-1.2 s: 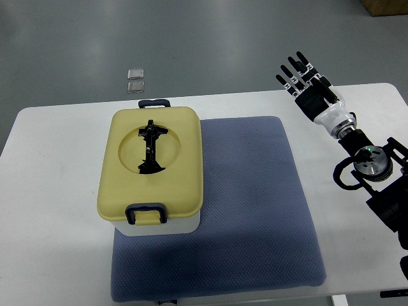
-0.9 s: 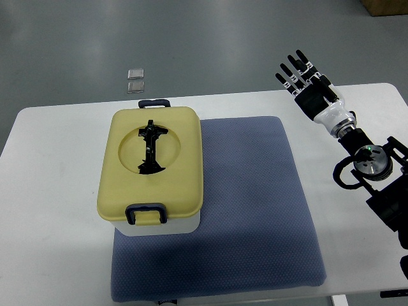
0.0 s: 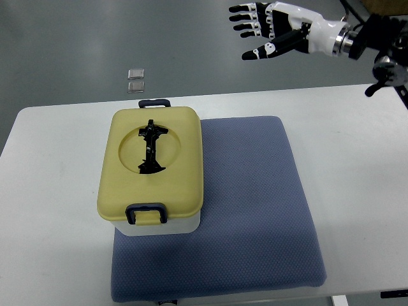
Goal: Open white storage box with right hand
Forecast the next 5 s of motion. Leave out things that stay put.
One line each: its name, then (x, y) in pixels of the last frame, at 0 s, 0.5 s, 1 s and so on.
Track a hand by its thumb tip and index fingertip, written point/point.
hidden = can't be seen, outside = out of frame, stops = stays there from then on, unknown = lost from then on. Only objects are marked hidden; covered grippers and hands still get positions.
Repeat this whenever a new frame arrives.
yellow lid with black handle: (152, 162) (152, 162) (152, 162) (152, 162) (152, 162) (152, 162) (152, 162) (152, 162) (152, 162) (149, 162) (153, 116)
black and white robot hand: (243, 57)/(241, 35) (222, 76)/(195, 44) (197, 102)/(148, 61) (168, 143)/(111, 107) (169, 155)/(114, 124) (166, 166)/(112, 137) (163, 156)/(111, 125) (159, 152)/(111, 123) (156, 149)/(111, 124) (149, 136)/(131, 136) (157, 79)/(138, 79)

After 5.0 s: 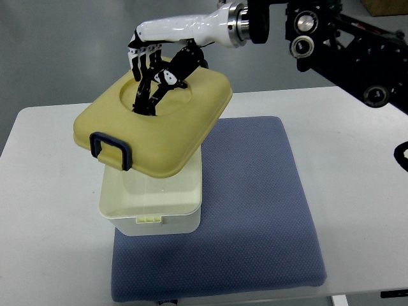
yellow lid with black handle: (153, 116) (257, 85) (317, 134) (310, 169) (283, 184) (274, 191) (273, 190) (273, 188) stops
black and white robot hand: (157, 79)/(138, 79) (263, 47)/(245, 46) (324, 107)/(308, 107) (315, 148)/(300, 148) (289, 166)/(274, 164) (280, 174)/(265, 173) (284, 184)/(254, 163) (277, 152)/(250, 119) (260, 88)/(253, 58) (308, 52)/(285, 21) (314, 60)/(298, 38)

